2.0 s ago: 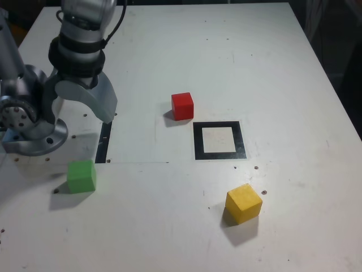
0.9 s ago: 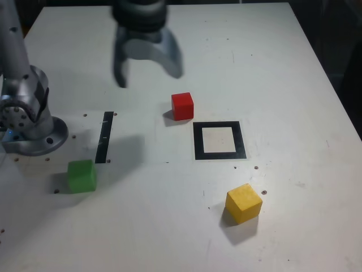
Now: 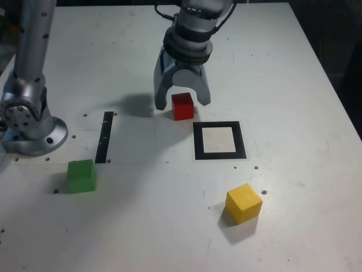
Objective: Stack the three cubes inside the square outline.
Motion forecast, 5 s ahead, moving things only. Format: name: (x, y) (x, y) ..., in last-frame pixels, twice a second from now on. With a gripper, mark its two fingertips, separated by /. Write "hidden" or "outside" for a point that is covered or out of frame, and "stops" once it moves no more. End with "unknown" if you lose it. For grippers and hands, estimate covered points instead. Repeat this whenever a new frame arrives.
red cube: (182, 107) (185, 107) (186, 99) (204, 111) (210, 119) (213, 126) (215, 133) (215, 133) (215, 133) hidden hidden
gripper: (196, 109)/(164, 104) (194, 118)/(173, 116) (188, 109)/(176, 108) (207, 123)/(194, 121) (215, 140)/(201, 138) (224, 143)/(206, 140) (244, 150)/(202, 141) (238, 123)/(188, 112) (246, 163)/(187, 152) (254, 189)/(196, 184) (258, 200)/(204, 197)

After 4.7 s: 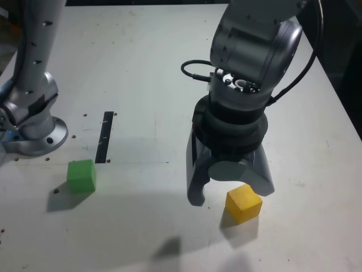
yellow cube: (244, 203) (244, 205) (245, 205) (247, 205) (248, 184) (226, 128) (202, 100) (213, 113) (216, 116) stops
gripper: (257, 196)/(200, 192) (268, 198)/(215, 198) (264, 210)/(224, 211) (249, 212)/(227, 212) (240, 209)/(229, 209) (221, 120)/(209, 118) (205, 115)/(194, 112) (213, 122)/(202, 120) (219, 127)/(205, 124) (239, 131)/(208, 124) (246, 125)/(198, 115)

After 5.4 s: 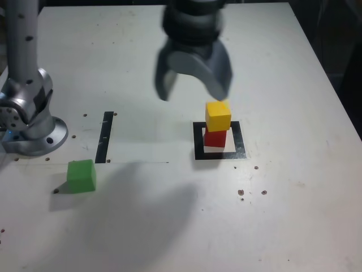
gripper: (226, 108)/(174, 93) (130, 122)/(81, 103) (98, 153)/(44, 136) (92, 188)/(37, 167) (102, 194)/(48, 175) (97, 183)/(45, 161) (104, 177)/(54, 155) (114, 181)/(63, 161) (111, 169)/(58, 150) (98, 175)/(47, 158) (112, 199)/(62, 186)

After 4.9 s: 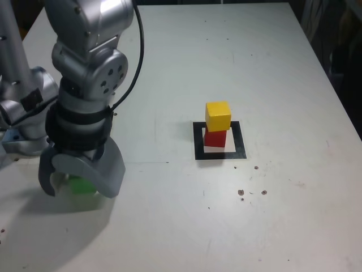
green cube: (83, 177) (83, 178) (87, 181) (107, 140) (150, 99) (209, 85) (218, 90) (216, 92) (215, 94) (217, 100) (219, 101)
gripper: (112, 198)/(61, 184) (102, 202)/(65, 193) (95, 199)/(76, 195) (97, 157)/(88, 155) (145, 92)/(136, 90) (216, 89)/(208, 88) (218, 104)/(207, 102) (215, 105)/(203, 102) (215, 108)/(202, 106) (220, 115)/(204, 112) (254, 117)/(203, 107)

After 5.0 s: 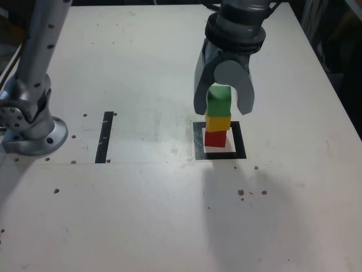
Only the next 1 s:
gripper: (254, 117)/(203, 107) (245, 86)/(189, 79) (159, 89)/(102, 79)

